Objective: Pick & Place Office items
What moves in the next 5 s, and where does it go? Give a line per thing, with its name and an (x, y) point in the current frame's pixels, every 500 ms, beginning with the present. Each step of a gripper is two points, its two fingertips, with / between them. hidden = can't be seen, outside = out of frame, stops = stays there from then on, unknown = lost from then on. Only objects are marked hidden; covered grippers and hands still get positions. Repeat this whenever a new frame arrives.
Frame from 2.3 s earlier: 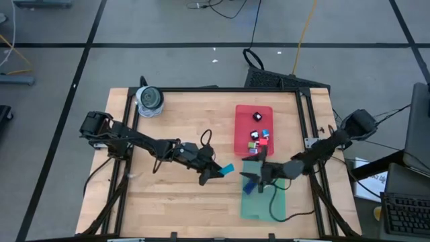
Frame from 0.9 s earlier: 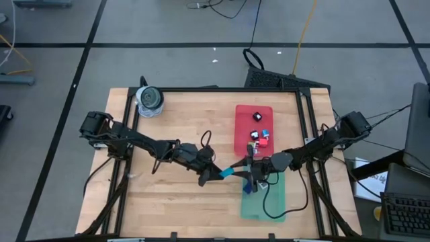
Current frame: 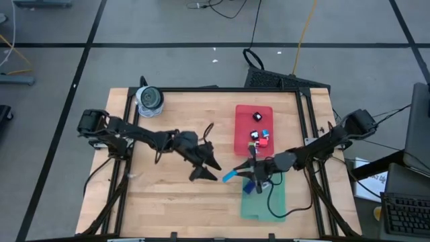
light blue eraser: (230, 176) (237, 174) (249, 179) (256, 179) (257, 177) (257, 174) stops
dark blue eraser: (249, 187) (249, 187) (249, 187) (249, 187) (249, 189) (250, 198) stops
robot's left gripper: (222, 170)/(218, 180) (212, 155)/(209, 167) (183, 132)/(187, 147) (171, 135)/(173, 148) (166, 132)/(167, 145) (166, 132)/(168, 146) (162, 130)/(163, 143) (164, 133)/(164, 147) (167, 131)/(168, 144) stops
robot's right gripper: (233, 173)/(233, 171) (242, 171)/(241, 169) (253, 176)/(252, 174) (263, 176)/(263, 173) (265, 173)/(263, 169) (266, 173)/(264, 167) (274, 166)/(272, 160) (283, 160)/(280, 154) (282, 161)/(279, 155) (279, 162)/(277, 156) (272, 143)/(272, 138)

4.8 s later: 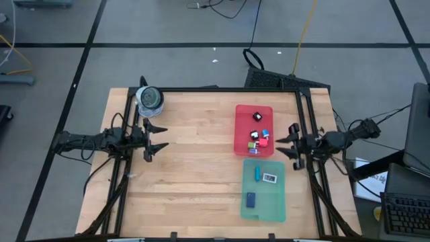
robot's right gripper: (274, 151)/(274, 145) (271, 138)/(271, 132) (269, 141)/(269, 135) (269, 134)/(270, 129) stops

